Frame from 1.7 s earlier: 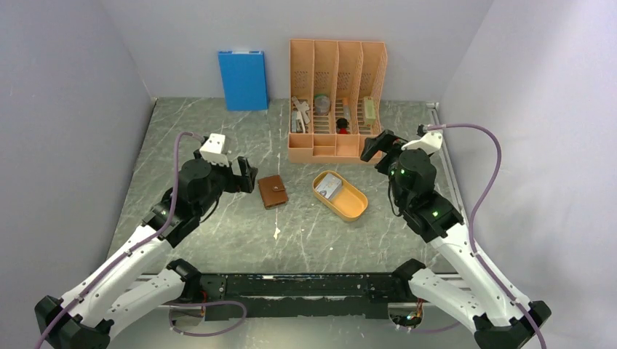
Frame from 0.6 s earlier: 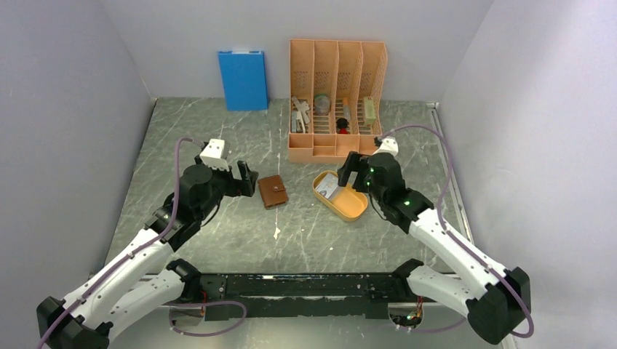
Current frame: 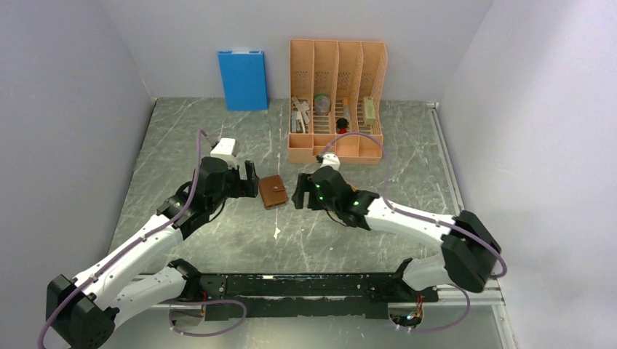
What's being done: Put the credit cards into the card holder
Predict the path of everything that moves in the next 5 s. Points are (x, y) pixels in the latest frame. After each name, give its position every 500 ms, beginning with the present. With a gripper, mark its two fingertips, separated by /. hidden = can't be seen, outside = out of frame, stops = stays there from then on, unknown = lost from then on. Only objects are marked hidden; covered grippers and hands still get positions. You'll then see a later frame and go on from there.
brown leather card holder: (273, 192) (273, 192) (273, 192) (273, 192) (275, 206) (278, 220) (281, 233) stops
robot's left gripper: (231, 176)/(258, 179) (223, 176)/(252, 177) (224, 176)/(253, 178) (225, 176)/(253, 178) (227, 177)/(256, 180) (242, 202)/(265, 203) (251, 221)/(274, 220) (257, 228)/(273, 226) (267, 228)/(273, 227) (271, 228)/(272, 228) (262, 216)/(275, 215)
robot's right gripper: (293, 197)/(315, 196) (273, 191)/(289, 191) (274, 197)/(290, 197) (279, 195)/(285, 195) (286, 211)/(286, 211) (293, 233)/(293, 233) (292, 240)/(299, 238) (278, 231)/(285, 229) (280, 232)/(288, 228) (279, 234)/(294, 227) (279, 226)/(301, 218)

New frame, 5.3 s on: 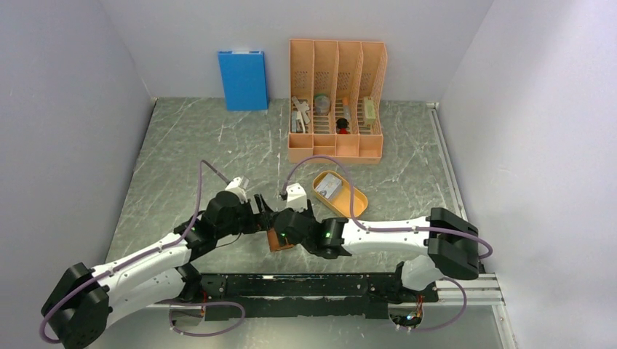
robot's left gripper: (263, 221)/(281, 218) (273, 228)/(277, 227) stops
robot's right gripper: (278, 230)/(297, 222) (275, 235)/(288, 229) (277, 235)/(288, 230) (280, 233)/(289, 229) (285, 231)/(288, 230) (290, 229)/(290, 229) (282, 226)/(292, 222) (284, 226)/(294, 222) (283, 227)/(293, 223) (287, 225)/(290, 224) (293, 224)/(294, 223)

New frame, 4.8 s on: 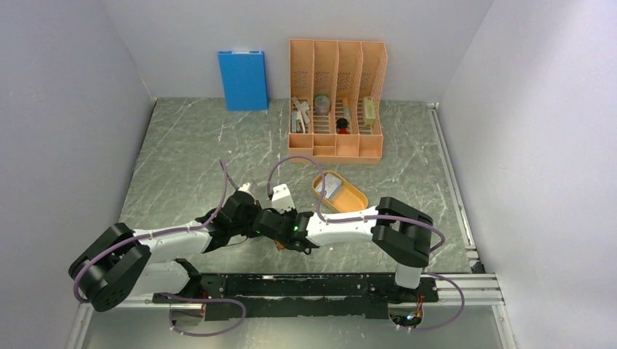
robot's left gripper: (274, 227)/(274, 227) (275, 226)/(275, 226) (275, 226)/(275, 226) (275, 226)/(275, 226) (275, 226)/(275, 226) (274, 226)/(275, 226) (267, 225)/(282, 223) (268, 224)/(286, 221) (270, 223)/(284, 221) (271, 222)/(282, 221) (272, 222)/(277, 222)
robot's right gripper: (288, 224)/(290, 223) (300, 222)/(301, 222) (296, 224)/(308, 221) (288, 224)/(305, 220) (289, 226)/(300, 222) (302, 222)/(302, 222) (296, 223)/(296, 222) (291, 223)/(291, 223) (290, 222)/(290, 222) (293, 223)/(293, 223) (295, 224)/(295, 224)

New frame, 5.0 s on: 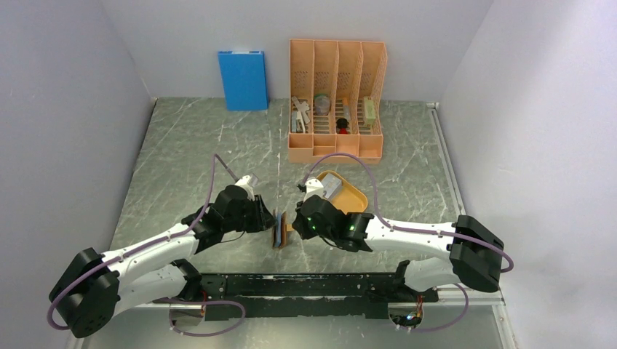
brown leather card holder: (280, 230) (278, 232) (282, 234) (280, 234) (279, 236) (280, 238) (279, 242) (279, 243) (279, 242) (276, 240) (274, 238)
robot's left gripper: (272, 222)/(277, 222) (269, 224)/(270, 224) (266, 222)/(266, 222) (264, 221)/(264, 221) (262, 226)/(262, 226) (260, 230)/(260, 230) (257, 238)/(257, 238) (258, 238)/(258, 238) (259, 237)/(259, 237) (251, 230)/(268, 228) (259, 222)/(280, 221)
robot's right gripper: (295, 224)/(295, 224) (300, 226)/(300, 226) (311, 233)/(313, 233) (290, 224)/(303, 222) (283, 226)/(291, 226) (292, 231)/(301, 231) (296, 232)/(309, 232) (295, 235)/(308, 236) (299, 237)/(304, 238) (293, 231)/(293, 231) (291, 230)/(291, 230)

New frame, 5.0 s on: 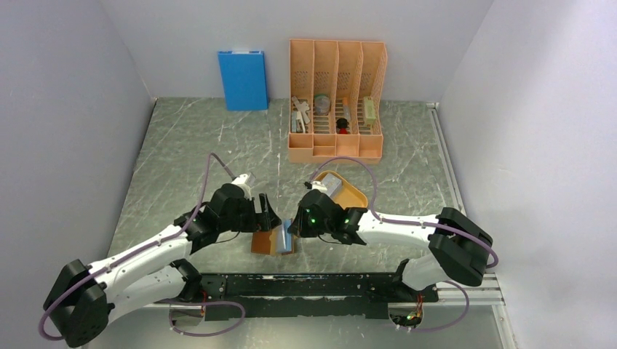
robot's left gripper: (260, 222)/(280, 221) (268, 226)/(280, 226) (266, 227)/(266, 227) (252, 217)/(271, 217) (275, 219)/(282, 219) (269, 235)/(273, 235) (268, 235)/(271, 235) (269, 235)/(269, 235) (270, 234)/(270, 234) (268, 232)/(284, 232) (276, 235)/(290, 236)

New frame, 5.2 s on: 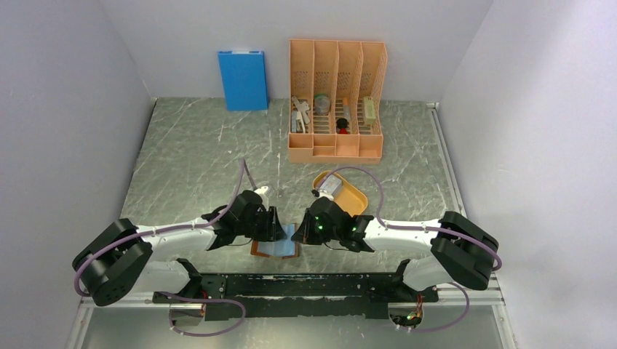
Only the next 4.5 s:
robot's left gripper: (278, 236)/(286, 236) (275, 235)/(282, 236) (267, 233)/(277, 234) (262, 228)/(278, 229) (269, 228)/(287, 231) (273, 232)/(288, 235) (276, 234)/(279, 234) (268, 225)/(286, 227) (272, 231)/(289, 234) (277, 233)/(285, 235)

